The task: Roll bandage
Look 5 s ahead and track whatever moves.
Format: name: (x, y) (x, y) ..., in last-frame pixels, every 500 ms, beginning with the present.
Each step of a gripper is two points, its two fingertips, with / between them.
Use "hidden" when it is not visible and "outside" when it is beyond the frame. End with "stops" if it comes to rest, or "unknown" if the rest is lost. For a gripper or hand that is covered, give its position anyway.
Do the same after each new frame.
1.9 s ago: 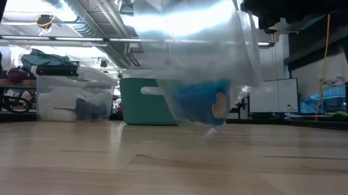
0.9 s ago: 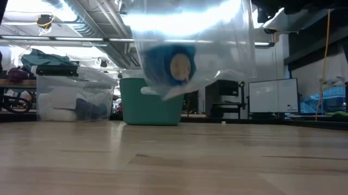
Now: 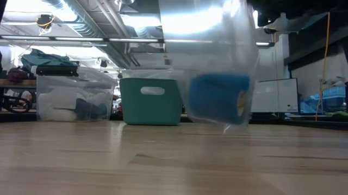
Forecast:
clear plastic zip bag: (209, 57) (198, 41) (193, 38) (193, 36) (195, 33) stops
blue bandage roll: (219, 99) (194, 76) (185, 76) (184, 72) (187, 66) (187, 64) (183, 68) (182, 69) (183, 67) stops

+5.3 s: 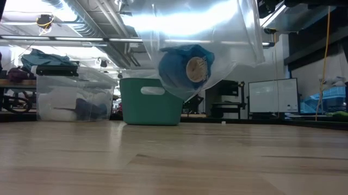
clear plastic zip bag: (195, 34) (195, 33) (195, 33) (197, 33) (197, 32) (201, 33) (205, 34) (200, 33) (200, 32) (201, 32) (203, 31)
blue bandage roll: (186, 67) (184, 66) (184, 67) (186, 67) (184, 64) (193, 66) (203, 68) (191, 68) (189, 66) (191, 65) (192, 63)

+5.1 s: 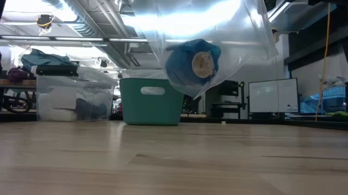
clear plastic zip bag: (203, 31) (202, 31) (198, 31) (208, 34) (201, 31) (202, 33) (200, 32) (197, 30) (196, 23) (198, 16) (198, 11)
blue bandage roll: (192, 63) (190, 64) (183, 64) (205, 68) (190, 66) (193, 68) (189, 66) (184, 60) (177, 47) (171, 34) (170, 26)
robot's right gripper: outside outside outside outside outside outside outside outside outside (260, 22)/(257, 24) (265, 37)/(261, 38)

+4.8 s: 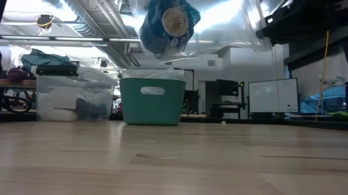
clear plastic zip bag: (198, 12) (198, 10) (199, 14) (186, 6) (173, 21) (168, 46) (167, 68) (164, 82) (156, 85) (155, 81) (156, 80)
blue bandage roll: (168, 25) (172, 27) (174, 37) (184, 26) (169, 42) (162, 55) hidden hidden hidden hidden hidden
green plastic basket: (152, 101) (152, 101) (152, 101) (152, 101) (152, 101) (152, 101) (152, 101) (150, 101) (145, 101) stops
robot's left gripper: outside outside outside outside outside (185, 10)/(185, 10) (191, 40)/(191, 40) (191, 69)/(191, 69) (178, 57)/(178, 57) (165, 59)/(165, 58) (160, 63)/(163, 60)
robot's right gripper: (264, 35)/(261, 37) (264, 32)/(257, 35) outside outside outside outside outside outside outside stops

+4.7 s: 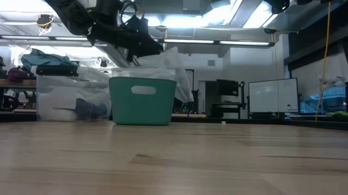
robot's left gripper: (161, 56)/(164, 53) (155, 74)/(157, 71) (132, 96)/(133, 95) (135, 93)/(136, 92) (139, 86)/(144, 82) (136, 51)/(140, 45) (113, 21)/(112, 10) (109, 32)/(104, 19) (110, 45)/(106, 38) (103, 80)/(100, 76) (103, 86)/(101, 84)
robot's right gripper: outside outside outside outside outside outside outside (303, 28)/(289, 33) (293, 50)/(282, 52) (293, 54)/(282, 51) (293, 54)/(282, 52)

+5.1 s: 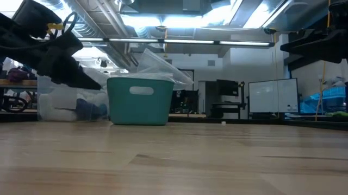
robot's left gripper: (101, 89)/(100, 87) (93, 100)/(91, 99) (99, 71)/(97, 68) (98, 53)/(96, 48) stops
robot's right gripper: (293, 54)/(282, 52) (293, 54)/(282, 52) (293, 54)/(282, 52) (293, 54)/(282, 52) (293, 54)/(282, 52) (281, 60)/(275, 57) (275, 64)/(273, 61) stops

